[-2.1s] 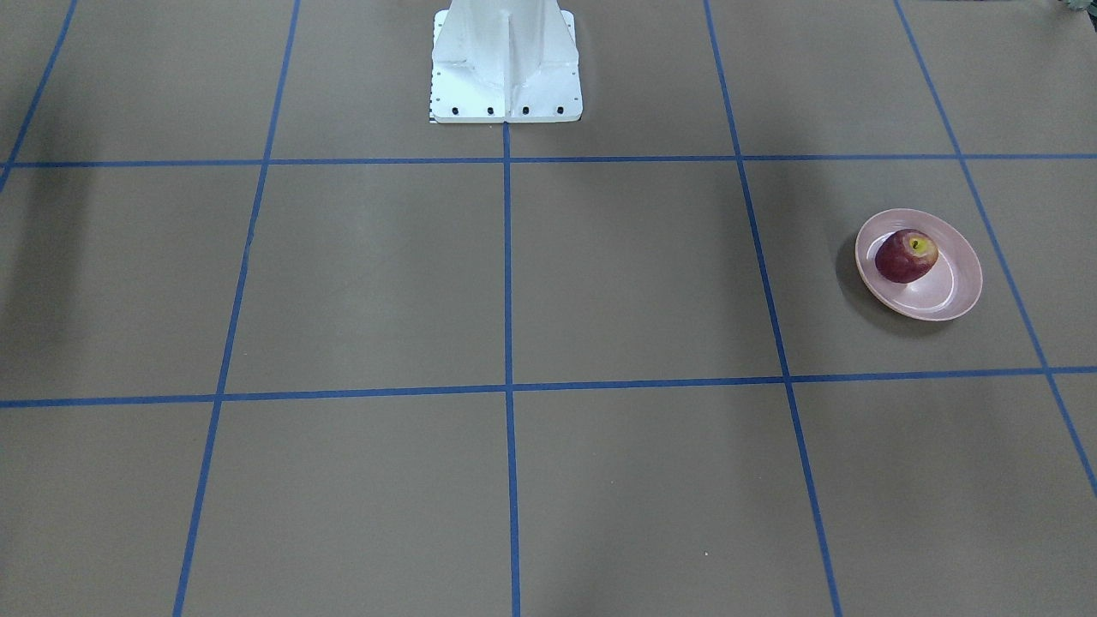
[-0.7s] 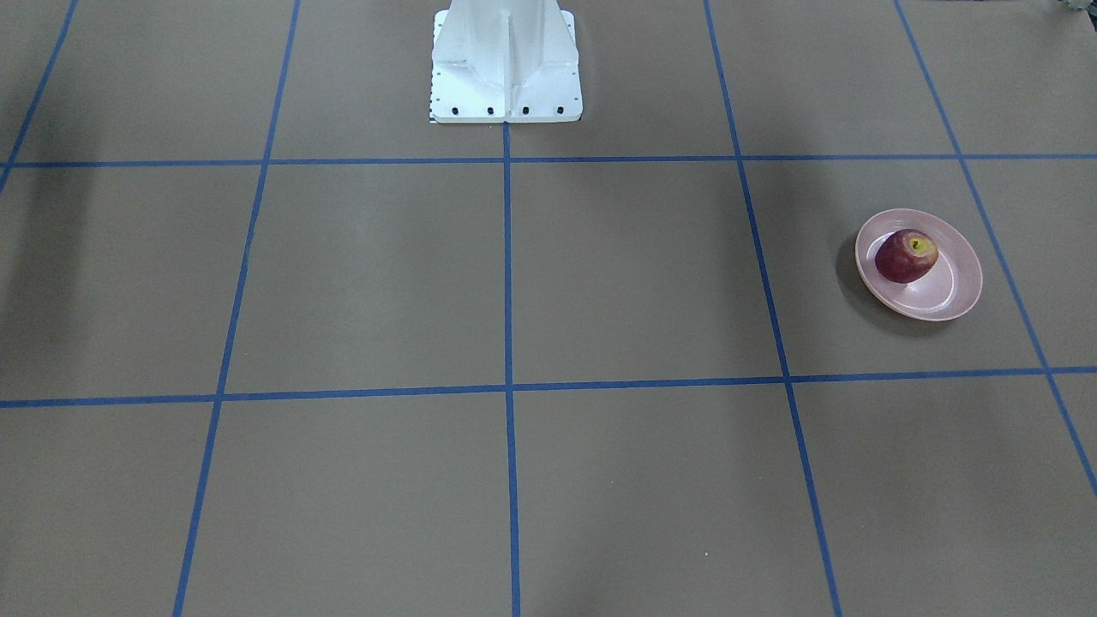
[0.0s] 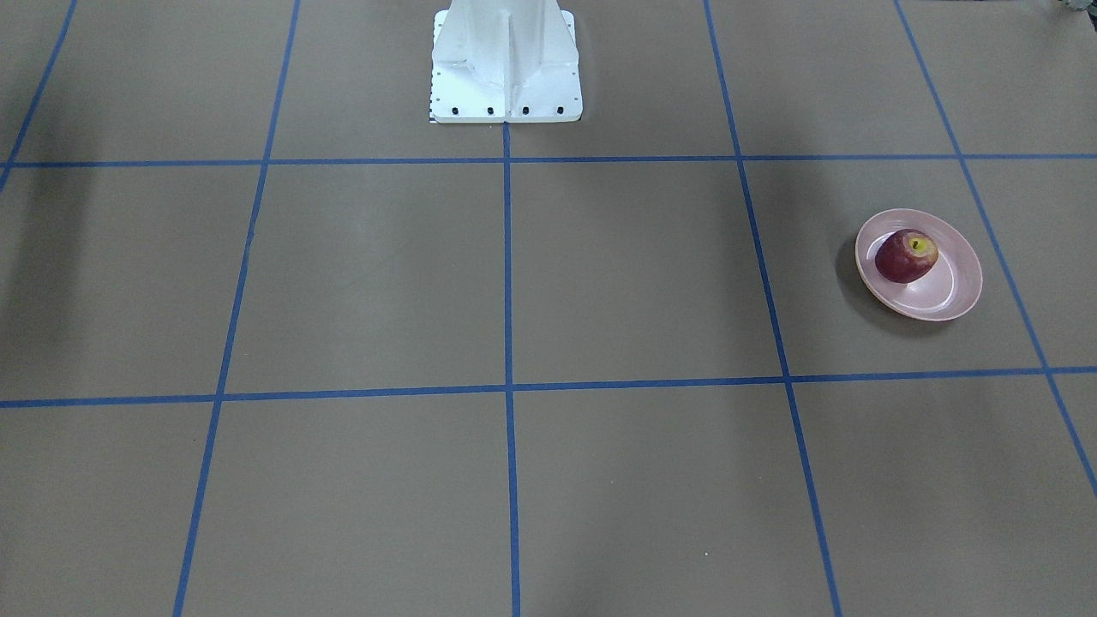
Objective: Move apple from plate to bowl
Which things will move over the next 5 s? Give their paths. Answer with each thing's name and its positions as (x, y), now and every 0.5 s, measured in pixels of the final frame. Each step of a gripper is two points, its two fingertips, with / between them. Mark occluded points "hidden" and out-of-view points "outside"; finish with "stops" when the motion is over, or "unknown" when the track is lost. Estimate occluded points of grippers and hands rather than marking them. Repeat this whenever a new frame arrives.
robot's left gripper: outside outside outside outside outside outside/(1059, 221) (1084, 226)/(1024, 227) (1069, 226)/(1008, 227) stops

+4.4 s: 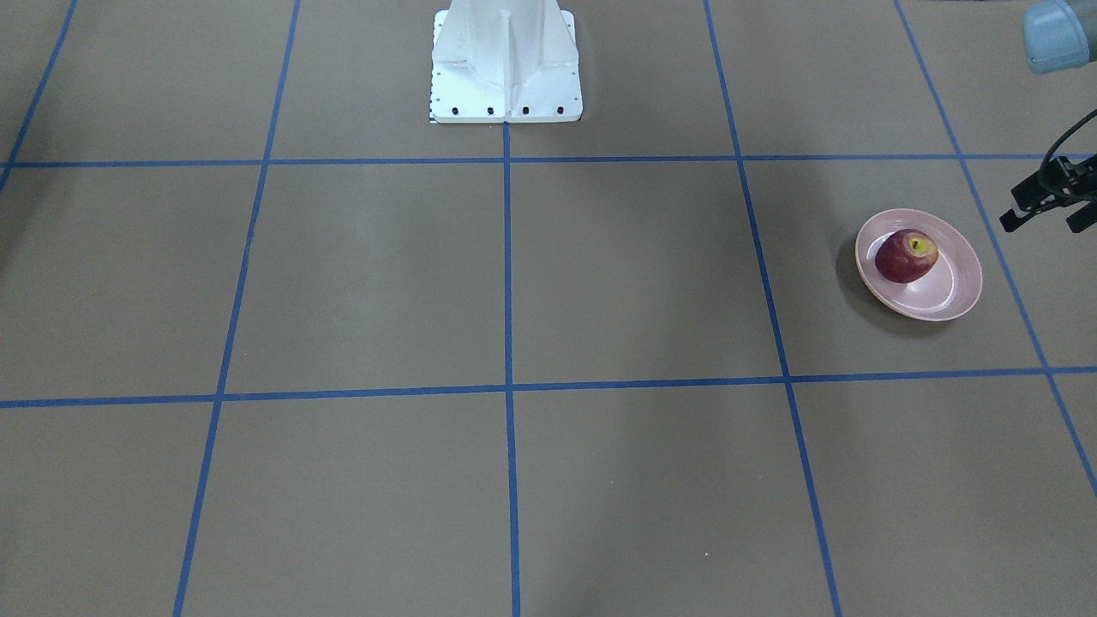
small pink bowl: hidden hidden hidden hidden hidden (3, 384) (100, 377) (284, 363) (468, 349) (508, 347) (509, 347)
robot's right gripper: outside outside outside outside outside outside (222, 386)/(219, 387) (406, 357)/(403, 357) (469, 351)/(467, 352) (480, 349)/(477, 349) (478, 347)/(475, 347)

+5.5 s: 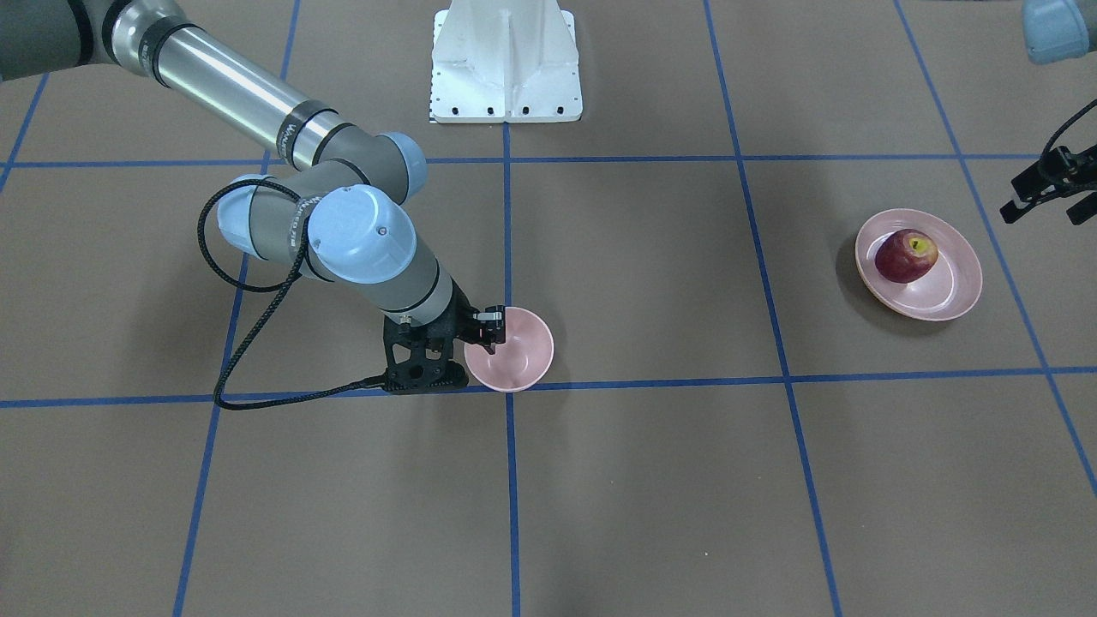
red apple: (907, 255) (907, 255) (907, 255) (907, 255) (907, 255) (907, 255) (907, 255) (907, 255) (905, 247) (902, 234) (899, 221)
robot's left gripper: (1069, 219)/(1007, 217) (1056, 216)/(996, 217) (1005, 212)/(949, 213) (987, 235)/(930, 238) (963, 252)/(908, 255) (953, 254)/(899, 258) (947, 255)/(893, 258) (944, 255)/(891, 259) (935, 255)/(883, 259) (925, 254)/(876, 257) (925, 229)/(878, 231)
robot's right gripper: (495, 345)/(456, 350) (450, 351)/(383, 356) (369, 348)/(304, 349) (356, 340)/(292, 342) (353, 339)/(289, 341) stops

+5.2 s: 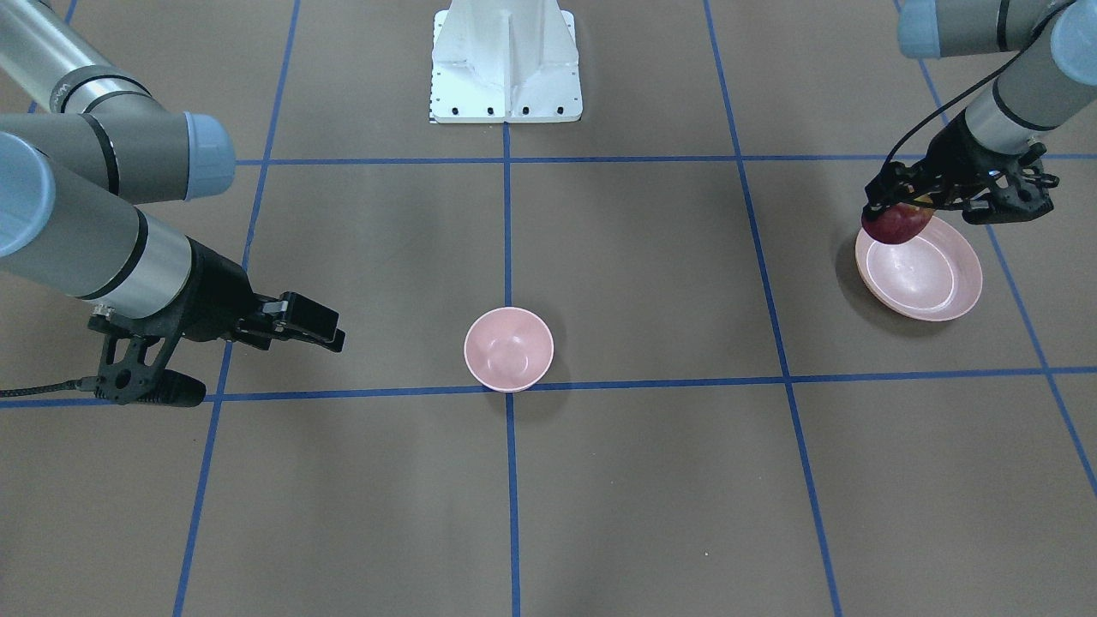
red apple: (898, 216) (756, 238) (648, 263) (599, 295) (551, 327) (519, 356) (518, 380) (518, 403) (531, 397) (524, 391) (519, 388)
small pink bowl: (509, 348) (509, 348) (509, 348) (509, 349) (509, 349) (510, 356) (514, 374) (517, 392) (534, 383) (525, 379) (519, 377)
robot's left gripper: (918, 214)/(869, 217) (792, 227)/(740, 235) (647, 256)/(593, 269) (573, 315)/(520, 330) (546, 328)/(495, 344) (544, 336)/(495, 351) (540, 333)/(488, 348) (562, 324)/(501, 342) (745, 322)/(677, 329) (949, 310)/(874, 305) outside/(1087, 262)
robot's right gripper: (341, 340)/(278, 341) (270, 349)/(209, 353) (154, 361)/(89, 373) (38, 357)/outside outside outside outside outside outside outside outside

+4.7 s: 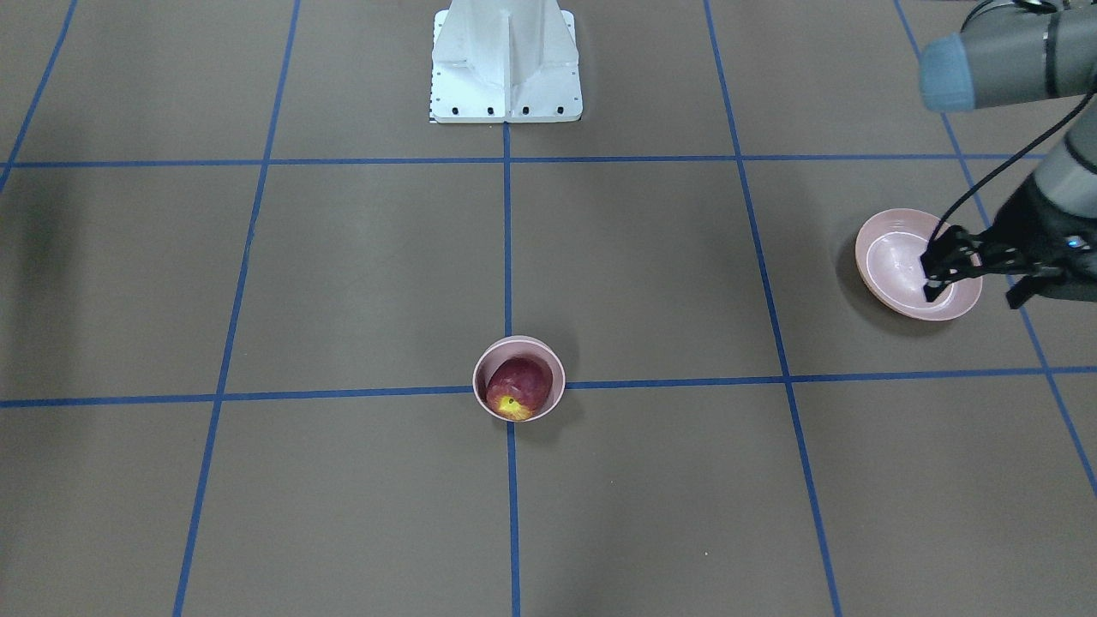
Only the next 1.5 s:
robot's left gripper: (1020, 302)/(943, 294) outside outside outside

